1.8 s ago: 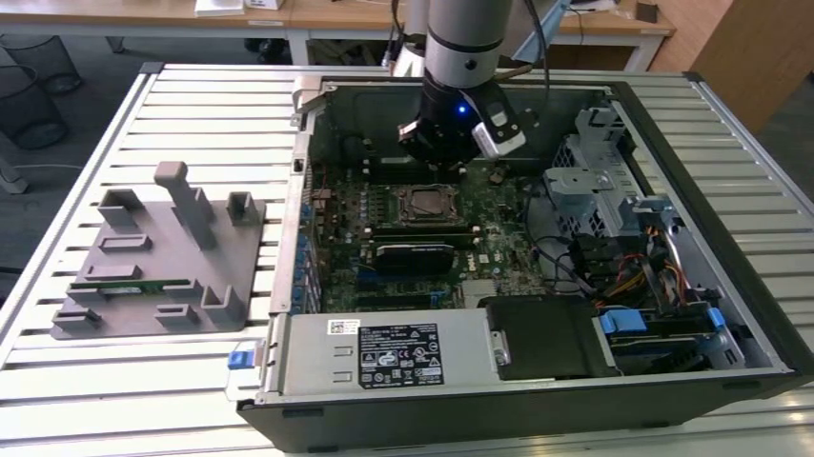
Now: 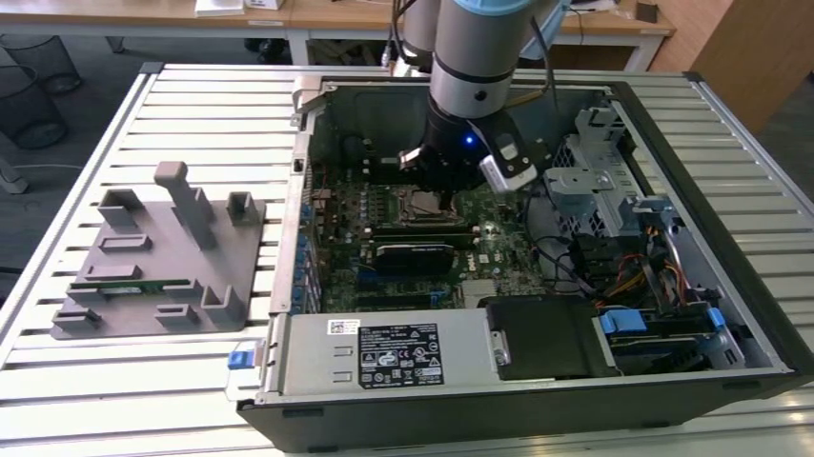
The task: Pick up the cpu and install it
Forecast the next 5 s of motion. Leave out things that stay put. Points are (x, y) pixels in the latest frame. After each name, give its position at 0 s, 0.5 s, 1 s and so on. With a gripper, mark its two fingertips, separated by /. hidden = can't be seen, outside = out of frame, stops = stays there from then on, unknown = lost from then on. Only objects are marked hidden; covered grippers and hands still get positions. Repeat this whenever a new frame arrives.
gripper: (442, 211)/(441, 211) (441, 216)/(441, 216) (437, 216)/(436, 216) (436, 216)/(436, 216) (431, 216)/(430, 216) (424, 218)/(424, 218) (420, 222)/(420, 222) (419, 225)/(419, 225) (417, 225)/(417, 225) (413, 227)/(413, 227) (412, 229)/(412, 229)

